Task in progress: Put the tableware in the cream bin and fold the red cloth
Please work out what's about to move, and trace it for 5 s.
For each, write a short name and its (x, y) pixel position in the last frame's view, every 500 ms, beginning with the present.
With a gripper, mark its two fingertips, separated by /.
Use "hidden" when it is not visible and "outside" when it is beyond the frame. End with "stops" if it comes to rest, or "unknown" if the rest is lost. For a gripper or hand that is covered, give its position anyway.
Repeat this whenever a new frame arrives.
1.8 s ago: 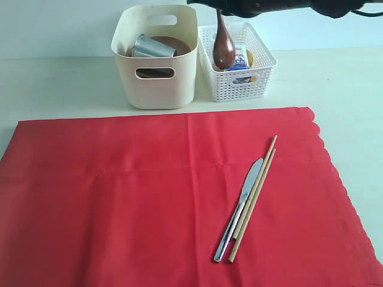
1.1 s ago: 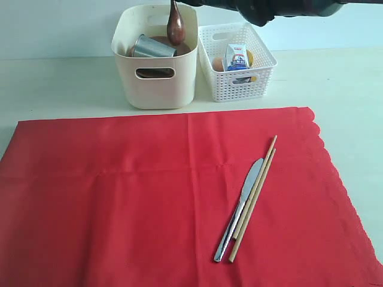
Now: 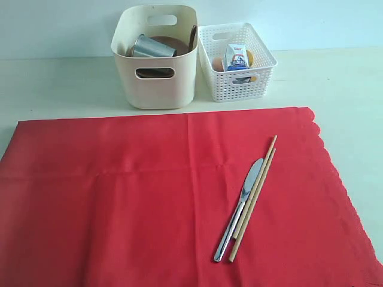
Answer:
wooden chopstick: (256, 187) (256, 187) (256, 187) (256, 187) (256, 187) (256, 187) (265, 191) (274, 164) (258, 87) (196, 13) (193, 23)
wooden chopstick: (253, 205) (253, 205) (253, 205) (253, 205) (253, 205) (253, 205) (258, 204) (270, 183) (256, 109) (195, 24) (195, 26)
robot's right gripper: outside (244, 76)/(266, 70) (246, 156)/(268, 152) (264, 148)/(291, 151) (256, 154)/(282, 159) (264, 155)/(283, 161) (272, 158)/(277, 160) (280, 131)/(284, 133) (266, 41)/(270, 43) outside outside

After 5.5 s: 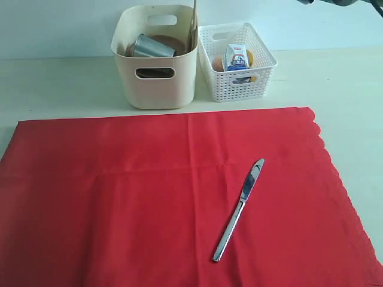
wooden chopstick: (191, 33) (184, 39) stops
steel table knife: (239, 210) (239, 210) (239, 210) (239, 210) (239, 210) (239, 210) (239, 210) (239, 210) (237, 208) (235, 207) (231, 180)
robot's right gripper: outside outside outside (365, 142)/(379, 143) (295, 130)/(306, 131) (271, 144)/(283, 143) (259, 142)/(271, 143) (230, 195)/(254, 193) (220, 208)/(251, 210) (230, 208)/(239, 208) (226, 179)/(233, 179)

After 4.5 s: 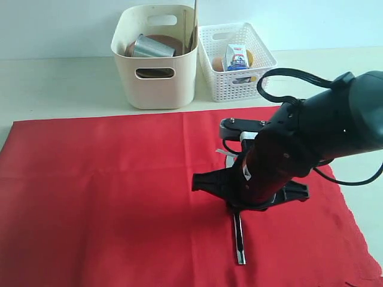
wooden chopstick: (184, 39) (184, 39) (184, 39) (184, 39) (184, 39) (184, 39) (184, 39) (184, 39) (176, 41) (172, 42) (172, 42)
wooden chopstick: (195, 29) (195, 29) (195, 29) (195, 29) (195, 29) (195, 29) (195, 29) (195, 29) (189, 29) stops
steel table knife: (235, 207) (231, 180) (239, 79) (252, 24) (205, 151) (205, 151) (205, 151) (209, 151) hidden (199, 139) (199, 139)
cream plastic bin: (155, 57) (155, 57) (155, 57) (155, 57) (155, 57) (155, 57) (155, 57) (155, 57) (148, 57) (145, 57) (145, 57)
steel cup: (153, 49) (153, 49) (153, 49) (153, 49) (153, 49) (153, 49) (153, 49) (153, 49) (144, 47) (139, 48) (139, 48)
robot's right gripper: (230, 208)/(239, 208) (226, 179)/(233, 179) (233, 84)/(240, 84) (245, 2)/(251, 2) (208, 5)/(208, 5) (220, 107)/(233, 106) (200, 144)/(217, 140) (203, 152)/(213, 150) (200, 95)/(206, 93) (196, 25)/(196, 25) (199, 127)/(216, 121)

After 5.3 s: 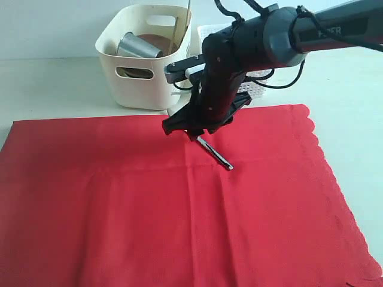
wooden chopstick: (172, 42) (172, 42) (172, 42) (172, 42) (172, 42) hidden hidden (172, 42) (172, 42) (175, 38) (177, 33)
steel table knife: (199, 139) (200, 145) (200, 152) (200, 152) (199, 141) (191, 89) (179, 44) (149, 28) (148, 31) hidden hidden
steel cup: (139, 48) (139, 48) (139, 48) (139, 48) (139, 48) (139, 48) (139, 48) (139, 48) (139, 48) (138, 45) (146, 42)
robot's right gripper: (190, 138)/(209, 130) (206, 151)/(210, 149) (200, 44)/(200, 44) (193, 142)/(211, 135) (197, 157)/(207, 153) (201, 133)/(206, 130) (170, 39)/(177, 37) outside (154, 13)/(160, 15) (133, 17)/(161, 26) (128, 5)/(156, 6)

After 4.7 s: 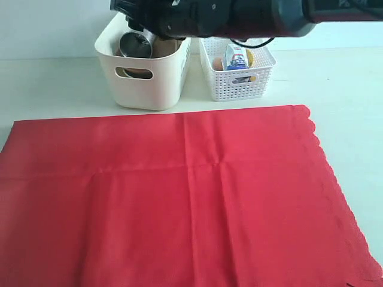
red cloth: (177, 202) (177, 202) (177, 202) (177, 202) (177, 202) (177, 202) (177, 202) (176, 202) (174, 201) (168, 195) (162, 189)
steel cup: (138, 43) (151, 42) (156, 41) (145, 42) (144, 42) (145, 42) (147, 42) (146, 42) (145, 42) stops
robot's left gripper: outside outside outside outside outside outside outside/(21, 164) outside/(25, 185) outside/(0, 189) outside (77, 74)/(79, 74)
robot's right gripper: (126, 15)/(156, 23) outside outside outside (240, 122)/(240, 122) (244, 152)/(244, 152) (244, 156)/(244, 156) (244, 156)/(244, 156) (246, 163)/(246, 163) (222, 183)/(222, 183) (221, 164)/(221, 164)

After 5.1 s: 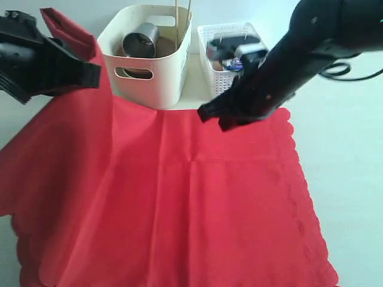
red cloth: (160, 188) (220, 189) (233, 202) (233, 202) (233, 202) (233, 202) (233, 202) (233, 202) (233, 202) (233, 202) (256, 201)
steel cup: (141, 42) hidden hidden hidden hidden (152, 42) (152, 42) (144, 42) (144, 42) (152, 42) (150, 42)
robot's left gripper: (106, 77)/(108, 77) (279, 118)/(281, 119) (293, 130)/(355, 165) (204, 175)/(205, 176) (224, 203)/(226, 204) (271, 198)/(273, 199) (177, 215)/(178, 216) (218, 244)/(220, 245) (326, 283)/(328, 286) (166, 158)/(168, 159) (69, 107)/(70, 108)
robot's right gripper: (221, 137)/(221, 137) outside outside outside (350, 16)/(350, 16) (338, 38)/(338, 38) (278, 128)/(278, 128) (277, 134)/(277, 134) (320, 100)/(320, 99) (251, 139)/(251, 139) (241, 189)/(241, 189)

